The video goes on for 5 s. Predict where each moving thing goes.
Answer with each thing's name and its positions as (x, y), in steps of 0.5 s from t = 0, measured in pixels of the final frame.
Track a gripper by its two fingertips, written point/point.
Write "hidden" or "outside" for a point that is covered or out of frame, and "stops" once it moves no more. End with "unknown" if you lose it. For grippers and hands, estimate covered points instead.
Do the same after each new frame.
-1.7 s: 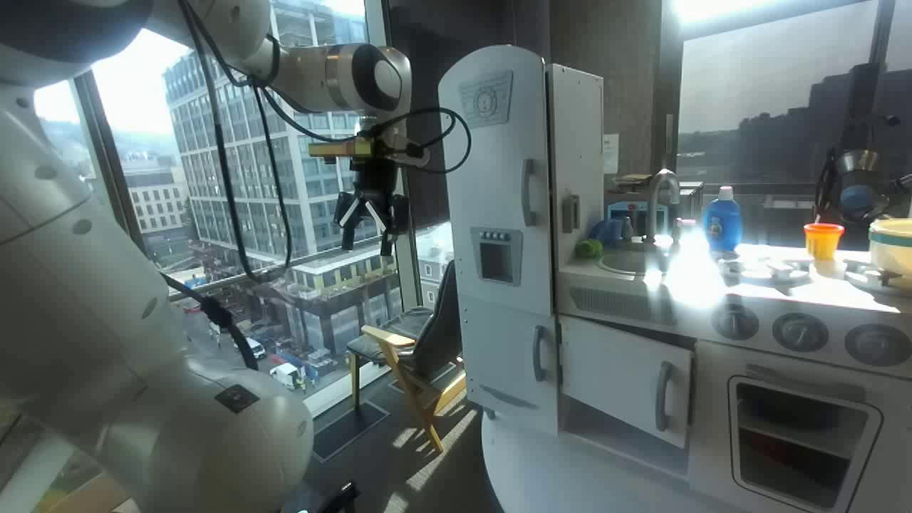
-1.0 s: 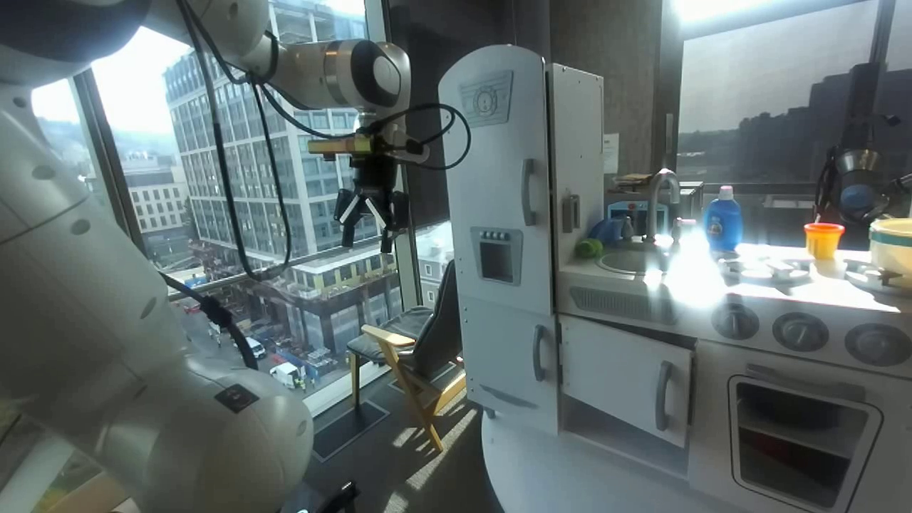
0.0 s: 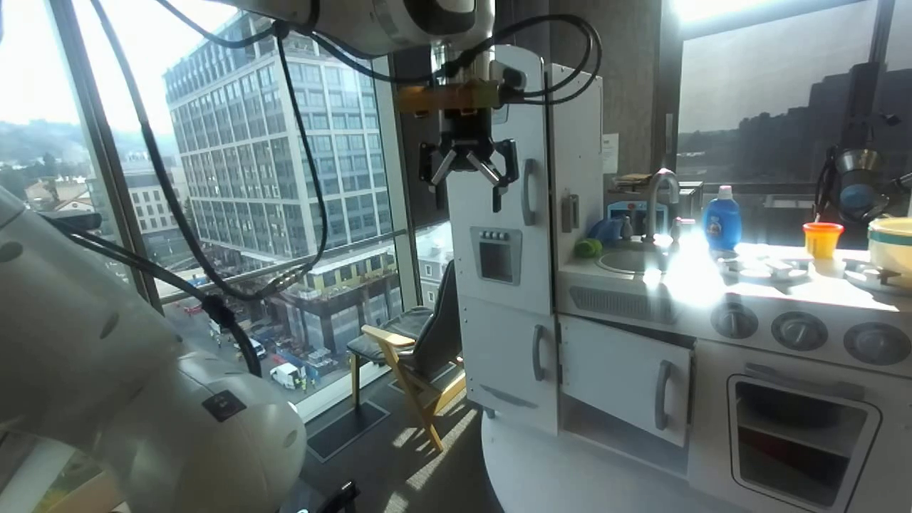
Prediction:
tall white toy fridge door with dispenser: (497, 182) (497, 182) (495, 183) (489, 184) (483, 185) (480, 187) (471, 188) (459, 190) (447, 192) (415, 192) (397, 189)
gripper: (499, 212)/(446, 211) (527, 193)/(475, 197) (536, 174)/(490, 181) (535, 178)/(490, 185) (500, 192)/(453, 190) (528, 186)/(474, 187) (575, 161)/(521, 161) (574, 181)/(530, 174) (525, 186)/(481, 180) (467, 201)/(423, 196) (472, 210)/(429, 205)

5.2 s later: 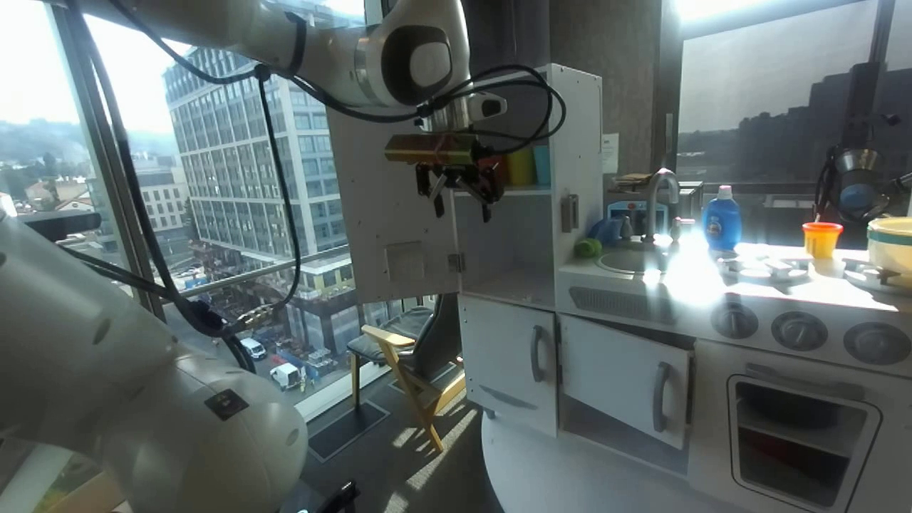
gripper: (488, 221)/(444, 218) (492, 225)/(448, 223) (506, 295)/(456, 288) (508, 353)/(457, 347) (509, 354)/(462, 351) (509, 346)/(465, 346) (526, 342)/(484, 344) (543, 366)/(502, 369) (540, 367)/(500, 371) (538, 357)/(499, 363) (532, 363)/(491, 371)

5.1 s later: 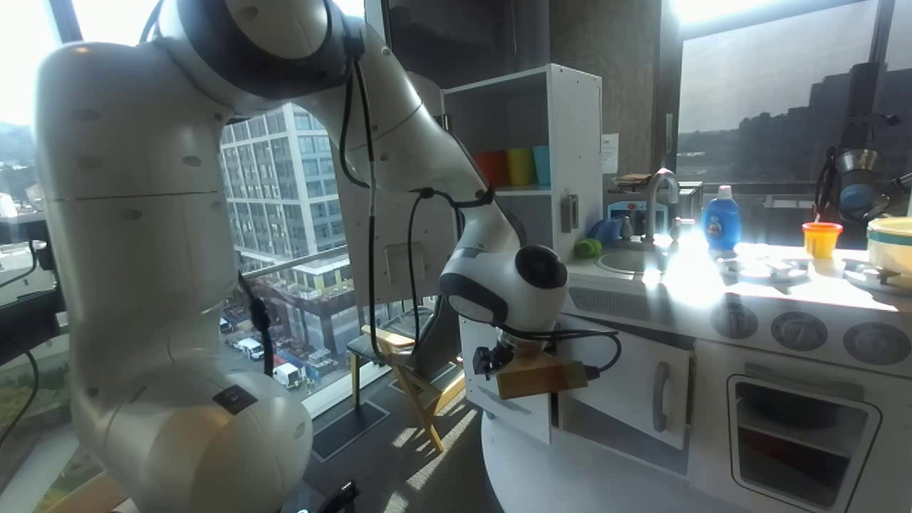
gripper: (529, 371)/(488, 378) (545, 363)/(500, 364) (567, 322)/(522, 311) (581, 348)/(539, 333) (603, 426)/(559, 398) (574, 424)/(535, 398) (558, 437)/(521, 408) (499, 410)/(476, 382) (478, 363)/(468, 334) (488, 335)/(486, 303) (503, 343)/(504, 307)

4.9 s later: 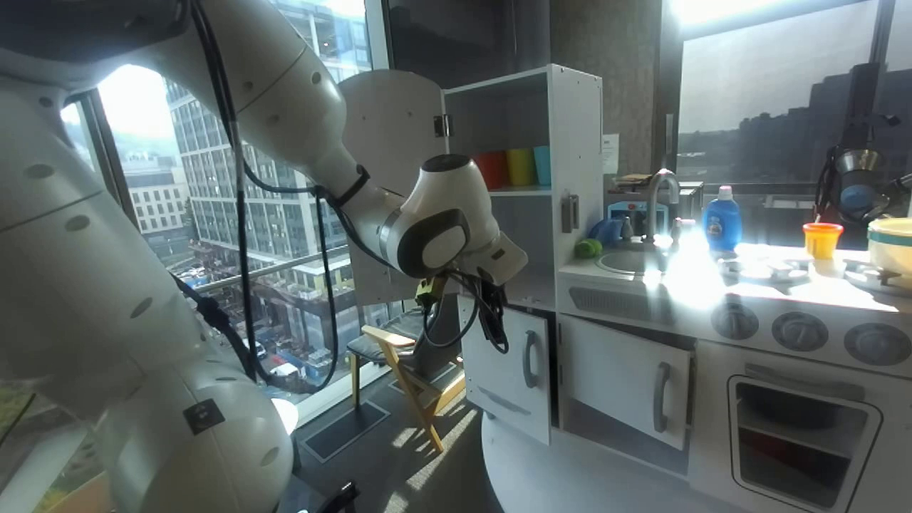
small white toy freezer door: (506, 368) (506, 368) (506, 368) (505, 369) (491, 374) (462, 380) (430, 375) (418, 361) (415, 352) stops
gripper: (501, 341)/(502, 306) (512, 347)/(513, 311) (523, 343)/(524, 308) (534, 359)/(535, 324) (519, 373)/(515, 341) (491, 382)/(475, 356) (450, 370)/(424, 353) (447, 369)/(414, 358) (515, 372)/(472, 363) (579, 374)/(528, 373) (623, 378)/(570, 378)

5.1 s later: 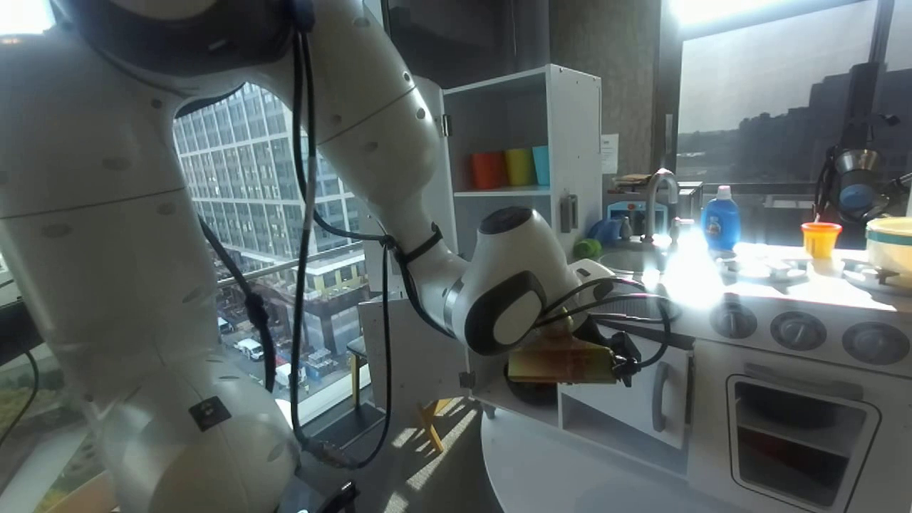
gripper: (626, 381)/(572, 381) (623, 386)/(570, 386) (620, 381)/(568, 379) (658, 366)/(602, 362) (695, 365)/(636, 365) (711, 379)/(646, 370) (713, 385)/(655, 359) (684, 365)/(642, 333) (663, 340)/(635, 308) (678, 350)/(654, 316) (679, 372)/(656, 338)

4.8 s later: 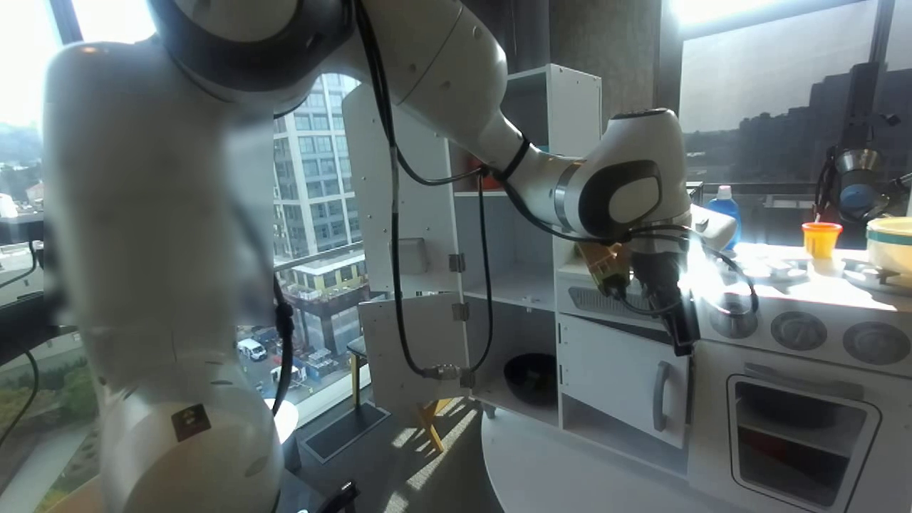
white cabinet door with gray handle: (624, 379) (623, 380) (626, 376) (625, 377) (617, 381) (607, 386) (597, 391) stops
gripper: (684, 354)/(660, 320) (677, 388)/(653, 351) (675, 383)/(654, 340) (674, 382)/(651, 337) (673, 386)/(650, 341) (661, 399)/(631, 358) (680, 419)/(629, 386) (712, 398)/(647, 374) (707, 350)/(646, 332) (696, 354)/(641, 340) (715, 404)/(653, 392)

